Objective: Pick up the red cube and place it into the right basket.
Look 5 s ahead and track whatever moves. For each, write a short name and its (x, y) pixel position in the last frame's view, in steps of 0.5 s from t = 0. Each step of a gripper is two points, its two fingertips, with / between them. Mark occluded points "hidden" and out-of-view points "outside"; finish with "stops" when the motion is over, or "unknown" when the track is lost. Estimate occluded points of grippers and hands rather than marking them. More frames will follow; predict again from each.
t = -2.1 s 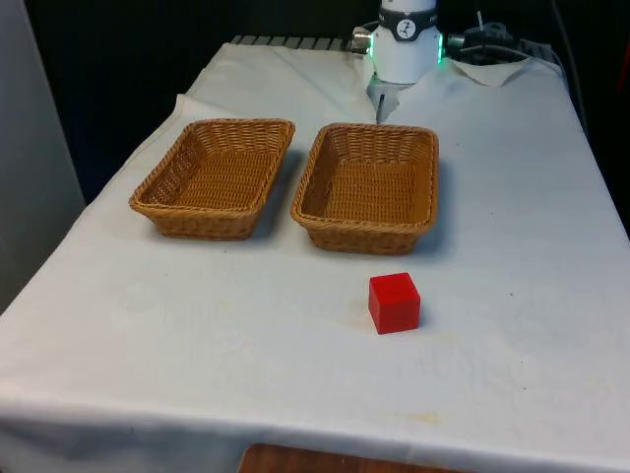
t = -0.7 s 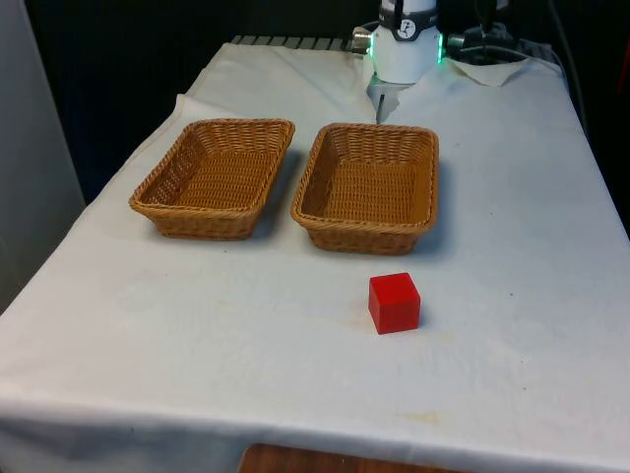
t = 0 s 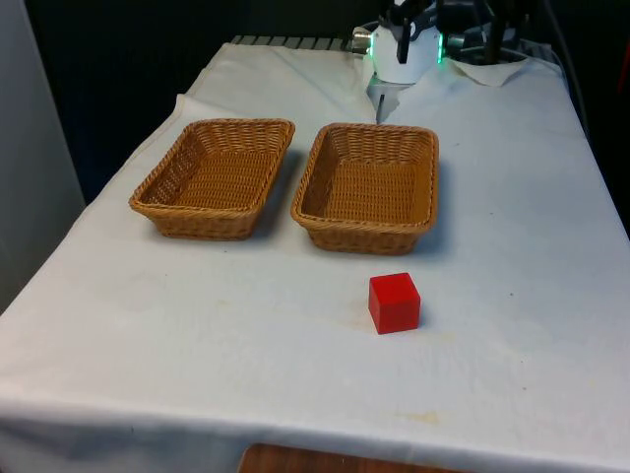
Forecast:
red cube: (395, 304) (395, 304) (395, 304) (395, 304) (395, 304) (395, 304) (395, 304) (395, 304) (395, 304) (398, 301) (403, 287)
black two-finger gripper: (402, 62)/(490, 62) (405, 91)/(490, 88) (403, 134)/(485, 127) (397, 190)/(478, 180) (392, 236)/(471, 222) (380, 273)/(455, 255) (369, 294)/(442, 275) (366, 311)/(439, 292) (368, 319)/(436, 301) (377, 318)/(430, 304) (380, 305)/(429, 295)

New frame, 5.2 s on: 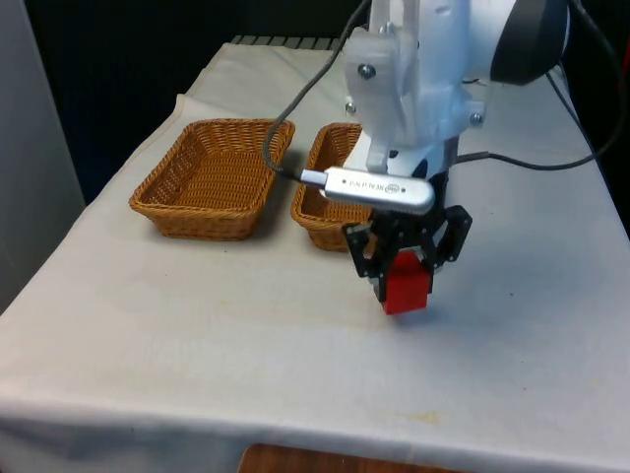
red cube: (405, 282) (405, 254) (401, 232) (391, 218) (364, 204) (348, 191) (344, 184) (339, 177) (335, 170) (329, 166) (321, 156)
black two-finger gripper: (381, 301)/(429, 292) (379, 272)/(431, 266) (373, 247)/(428, 246) (362, 232)/(417, 234) (336, 215)/(390, 221) (320, 203)/(374, 208) (316, 196)/(369, 200) (313, 190)/(364, 193) (309, 183)/(359, 185) (304, 179)/(354, 181) (297, 169)/(346, 169)

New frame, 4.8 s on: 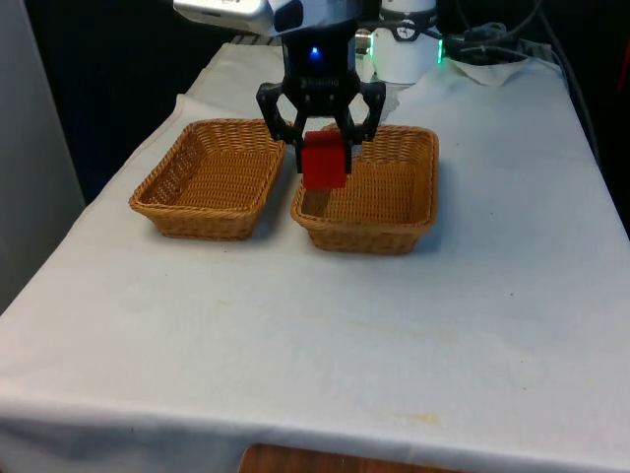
red cube: (323, 160) (318, 151) (295, 141) (273, 139) (252, 141) (232, 142) (226, 152) (230, 169) (233, 186) stops
black two-finger gripper: (299, 172)/(348, 173) (294, 164)/(343, 162) (273, 153)/(319, 152) (250, 151)/(296, 150) (230, 152)/(274, 152) (210, 152)/(253, 154) (204, 159)/(247, 163) (206, 172)/(251, 177) (207, 185)/(254, 190) (201, 182)/(260, 193) (176, 156)/(240, 166)

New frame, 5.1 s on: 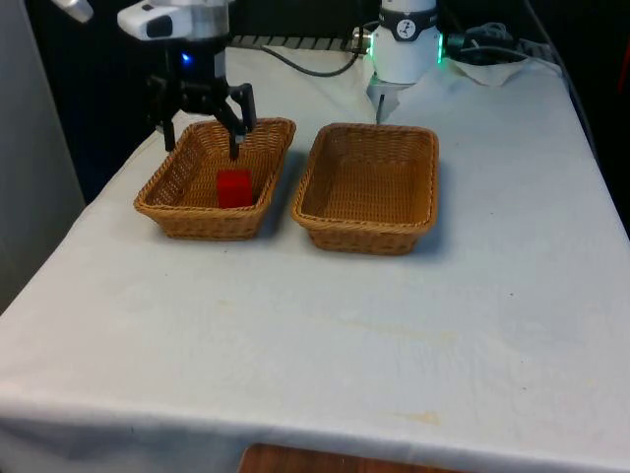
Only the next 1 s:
black two-finger gripper: (170, 150)/(234, 159) (173, 133)/(241, 137) (178, 115)/(250, 118)

